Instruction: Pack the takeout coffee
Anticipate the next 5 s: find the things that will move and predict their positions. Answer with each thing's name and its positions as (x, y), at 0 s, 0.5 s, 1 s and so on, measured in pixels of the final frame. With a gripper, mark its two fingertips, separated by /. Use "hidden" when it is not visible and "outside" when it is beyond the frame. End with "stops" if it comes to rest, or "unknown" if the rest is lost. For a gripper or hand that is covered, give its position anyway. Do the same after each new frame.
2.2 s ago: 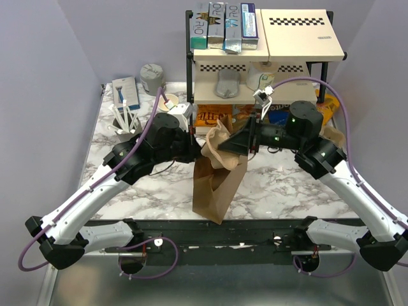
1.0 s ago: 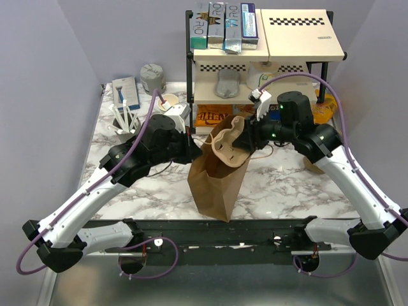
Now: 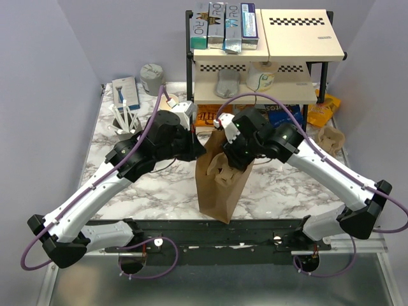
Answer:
brown paper bag: (223, 171) (224, 171) (225, 171) (226, 170) (227, 169) (228, 167) (225, 164) (229, 167) (235, 174) (237, 184) (238, 191)
brown pulp cup carrier: (226, 165) (228, 168) (228, 169) (228, 169) (227, 173) (227, 175) (227, 170) hidden hidden hidden hidden
robot's left gripper: (206, 150)/(206, 150) (207, 150)/(207, 150) (207, 150)/(207, 150) (207, 150)/(207, 150) (210, 149)/(210, 149) (211, 148)/(211, 148) (211, 145)/(211, 145) (209, 139)/(209, 139) (226, 167)/(226, 167) (235, 190)/(235, 190) (234, 204)/(234, 204)
robot's right gripper: (231, 163)/(237, 156) (229, 166)/(241, 153) (228, 162)/(243, 147) (227, 165)/(243, 149) (223, 173)/(238, 157) (221, 174)/(236, 159) (227, 157)/(244, 140) (237, 181)/(250, 162) (241, 202)/(249, 182) (260, 212)/(265, 186) (281, 191)/(292, 169)

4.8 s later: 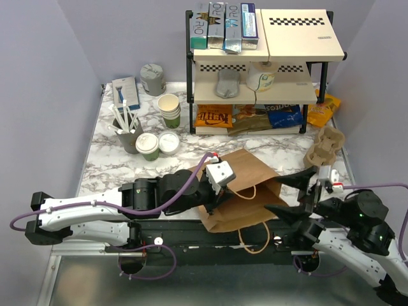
brown paper bag: (239, 190) (237, 195) (245, 191) (255, 170) (248, 160) stops
robot's left gripper: (235, 194)/(235, 194) (234, 210)/(234, 210) (238, 175)/(238, 175) (245, 149)/(245, 149) (230, 133)/(243, 135) (199, 130)/(223, 131) (133, 165)/(154, 152) (135, 164)/(146, 148) (138, 157)/(145, 146) (140, 149)/(142, 145) (146, 149)/(148, 146)
robot's right gripper: (266, 202)/(274, 177) (285, 186)/(297, 165) (285, 157)/(302, 149) (306, 138)/(326, 141) (301, 133)/(324, 132) (265, 135)/(285, 119) (190, 139)/(205, 117) (232, 147)/(250, 129) (235, 144)/(254, 128) (236, 145)/(256, 130) (236, 146)/(256, 131)

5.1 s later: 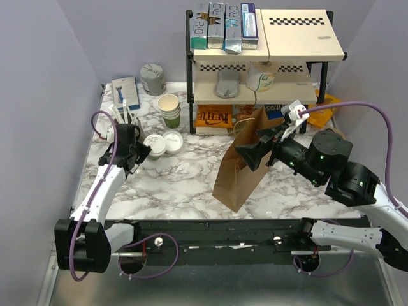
green coffee cup with white lid: (154, 147) (164, 157) (177, 177) (182, 187) stops
robot's left gripper: (148, 151)/(150, 149) (155, 159)/(157, 157) (166, 175)/(168, 174) (169, 183)/(174, 181) (140, 172)/(160, 163) (117, 182)/(136, 168) stops
robot's right gripper: (237, 146)/(256, 131) (237, 147)/(257, 132) (233, 152)/(250, 130) (189, 170)/(195, 142) (181, 175)/(185, 151) (178, 182)/(176, 161) (178, 185)/(174, 171) (176, 184)/(173, 172) (179, 182)/(177, 173) stops

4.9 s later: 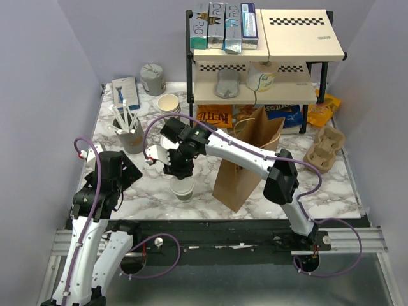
brown paper bag: (247, 161) (247, 161) (247, 161) (247, 161) (247, 161) (247, 161) (244, 160) (241, 159) (238, 159) (235, 160) (233, 160)
brown pulp cup carrier: hidden hidden hidden hidden (244, 169) (244, 169) (243, 168) (239, 168) (235, 169) (234, 170) (232, 170)
green coffee cup with white lid: (182, 187) (180, 184) (178, 182) (206, 135) (242, 104) (281, 104) (274, 120) (269, 129) (258, 141) (247, 143) (240, 143)
robot's left gripper: (116, 184)/(135, 170) (115, 184)/(135, 170) (115, 184)/(134, 169) (120, 180)/(139, 167) (149, 150)/(166, 142) (204, 131)/(223, 137) (229, 128)/(240, 133) (230, 128)/(230, 128) (239, 133)/(239, 133) (230, 130)/(230, 130) (228, 130)/(228, 130)
robot's right gripper: (179, 180)/(178, 171) (179, 177)/(179, 175) (177, 171)/(177, 169) (189, 130)/(191, 129) (269, 91)/(271, 91) (301, 102)/(303, 102) (291, 115)/(293, 115) (288, 125)/(290, 125) (270, 134)/(272, 134) (254, 138)/(256, 137) (250, 132)/(252, 132)

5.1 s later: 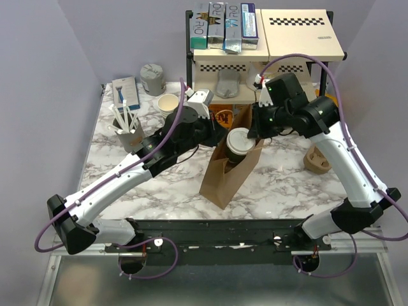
brown paper bag: (232, 159) (232, 160) (231, 162) (231, 164) (232, 164) (233, 164) (233, 163) (233, 163) (234, 163) (236, 167) (240, 168)
brown pulp cup carrier: (231, 170) hidden hidden hidden hidden hidden hidden hidden hidden (243, 176) (245, 177)
green coffee cup with white lid: (239, 145) (235, 155) (228, 161) (226, 167) (223, 173) (223, 175) (225, 175) (227, 175) (229, 175) (234, 176) (239, 178)
robot's left gripper: (228, 130)/(228, 130) (226, 130)/(226, 130) (224, 129)/(224, 129) (222, 128)/(222, 128) (222, 129)/(222, 129) (220, 131)/(220, 131) (218, 132)/(218, 132) (218, 131)/(218, 131) stops
robot's right gripper: (249, 136)/(252, 135) (243, 146)/(245, 146) (236, 154)/(238, 153) (232, 159)/(234, 159) (225, 167)/(227, 166) (223, 171)/(225, 170) (223, 173)/(225, 172) (224, 174)/(226, 173) (221, 174)/(229, 172) (219, 163)/(233, 159) (229, 143)/(248, 139)

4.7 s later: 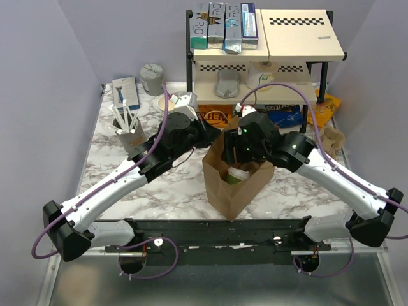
white wrapped straw: (126, 117) (126, 117) (126, 117) (126, 117) (126, 117) (126, 117) hidden hidden hidden hidden (171, 98)
robot's left gripper: (220, 130)/(220, 130) (223, 132)/(223, 132) (226, 134)/(226, 134) (225, 134)/(231, 134) (218, 131)/(238, 134) (199, 114)/(220, 119) (135, 106)/(158, 96) (128, 118)/(143, 112) (138, 121)/(138, 121) (132, 105)/(132, 105) (130, 83)/(130, 83)
robot's right gripper: (222, 157)/(238, 153) (233, 139)/(250, 135) (245, 121)/(263, 114) (257, 115)/(278, 109) (275, 127)/(295, 123) (285, 132)/(308, 133) (304, 137)/(328, 144) (299, 146)/(324, 153) (300, 148)/(324, 154) (298, 148)/(323, 155) (296, 147)/(321, 153)

